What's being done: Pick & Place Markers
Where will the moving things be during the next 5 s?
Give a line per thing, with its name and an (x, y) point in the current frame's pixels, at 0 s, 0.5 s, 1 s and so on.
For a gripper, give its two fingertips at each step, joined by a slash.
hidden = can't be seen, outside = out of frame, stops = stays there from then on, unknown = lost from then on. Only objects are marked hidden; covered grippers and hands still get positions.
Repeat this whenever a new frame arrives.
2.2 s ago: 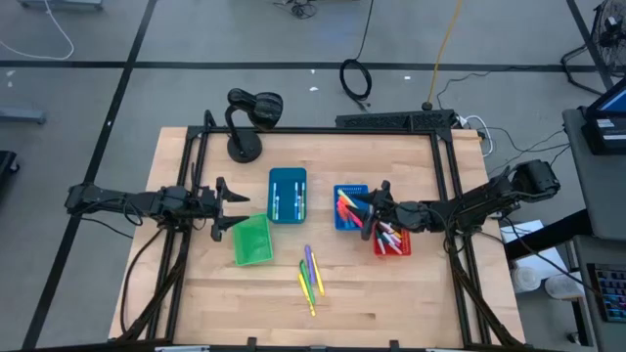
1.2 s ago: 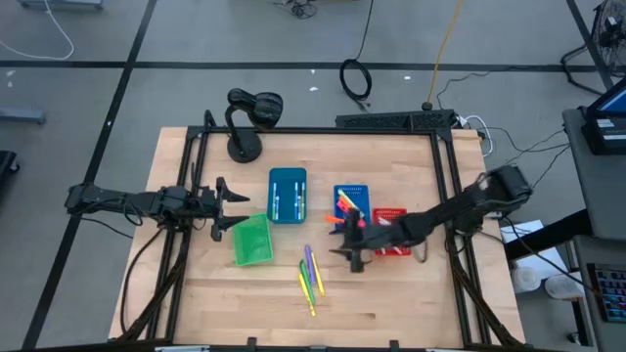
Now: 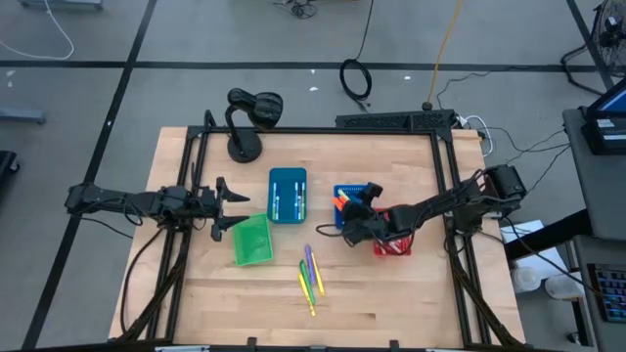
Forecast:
robot's right gripper: (342, 205)/(349, 192) (333, 214)/(340, 201) (339, 201)/(347, 190) (322, 233)/(325, 218) (318, 270)/(315, 255) (311, 274)/(305, 262) (322, 266)/(317, 253) (328, 263)/(325, 257) stops

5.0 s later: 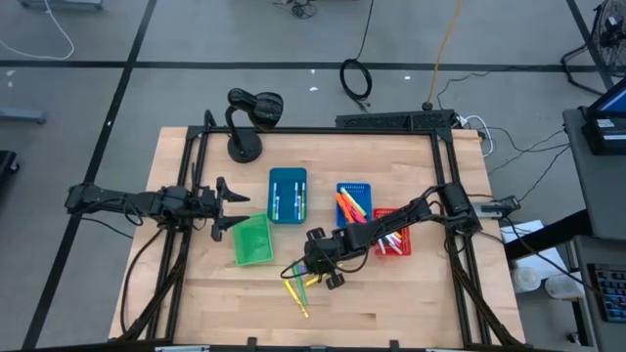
purple marker: (318, 265) hidden (356, 217) (368, 198) (361, 202) (354, 206) stops
robot's left gripper: (250, 200)/(249, 217) (250, 200)/(249, 217) (250, 200)/(249, 217) (250, 200)/(249, 217) (250, 200)/(249, 217) (250, 200)/(249, 217) (250, 200)/(249, 217) (247, 193)/(247, 211) (241, 186)/(239, 204) (244, 186)/(244, 202) (261, 205)/(260, 221)
robot's right gripper: (325, 260)/(324, 257) (332, 241)/(332, 237) (346, 210)/(347, 206) (359, 193)/(362, 191) (350, 201)/(352, 199) (348, 204)/(353, 198) (347, 225)/(348, 212) (376, 226)/(376, 214) (395, 221)/(394, 211) stops

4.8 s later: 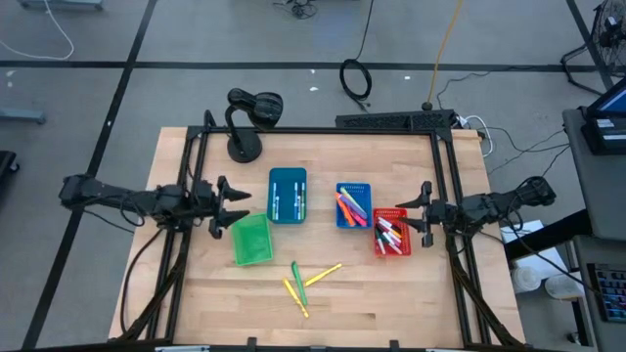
yellow pen: (324, 275) (324, 275) (324, 275) (324, 275) (324, 275) (324, 276) (322, 273) hidden (261, 244) hidden hidden
robot's left gripper: (251, 195)/(249, 211) (290, 236)/(290, 255) (329, 266)/(330, 285) (317, 267)/(321, 284) (314, 267)/(318, 283) (315, 274)/(316, 278) (316, 274)/(317, 277) (303, 264)/(304, 266) (260, 250)/(263, 251) (242, 243)/(245, 244) (244, 240)/(251, 243)

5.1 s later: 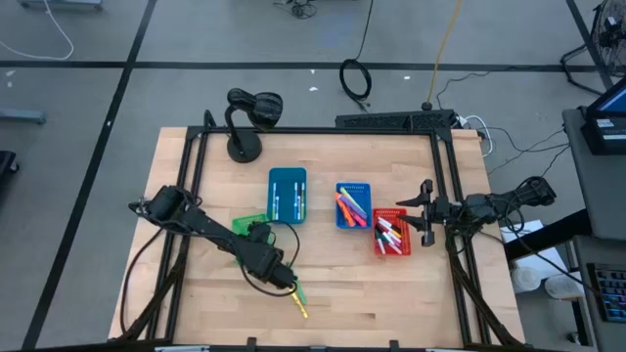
yellow pen: (295, 297) (295, 297) (295, 297) hidden hidden hidden (296, 295) hidden (302, 291) hidden (254, 243)
robot's left gripper: (243, 240)/(252, 243) (257, 241)/(264, 249) (303, 284)/(300, 292) (307, 293)/(302, 305) (299, 290)/(288, 304) (294, 288)/(286, 297) (294, 291)/(291, 295) (298, 294)/(296, 296) (299, 284)/(298, 287) (260, 233)/(261, 235) (243, 235)/(246, 237)

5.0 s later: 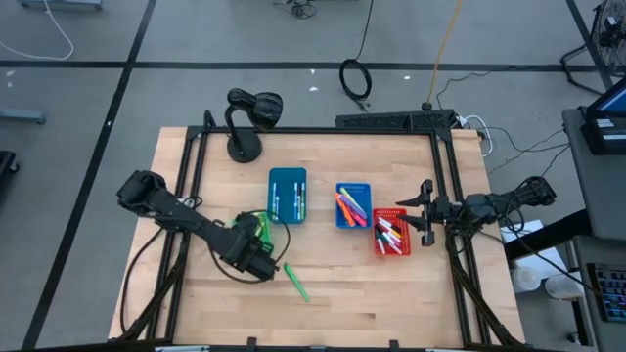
green pen: (296, 283) (296, 283) (296, 283) (296, 283) (297, 283) (303, 283) (308, 283) (329, 280) (343, 279) stops
robot's left gripper: (243, 235)/(246, 237) (243, 234)/(251, 238) (261, 239)/(265, 250) (302, 262)/(298, 271) (299, 274)/(292, 288) (298, 274)/(293, 283) (299, 280)/(298, 283) (310, 277)/(309, 277) (305, 261)/(304, 262) (342, 269)/(336, 286) (343, 270)/(338, 284)

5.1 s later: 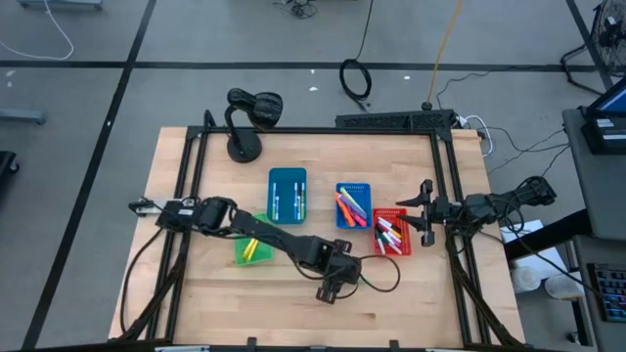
green pen: (345, 279) hidden (343, 277) hidden hidden (254, 242) hidden hidden hidden (258, 242) (258, 242)
robot's left gripper: (346, 271)/(342, 284) (349, 279)/(347, 288) (345, 279)/(345, 281) (338, 268)/(338, 269) (292, 239)/(292, 240) (262, 233)/(263, 234) (256, 230)/(257, 230) (257, 233)/(262, 236) (263, 224)/(269, 231) (252, 200)/(253, 212) (229, 178)/(228, 192)

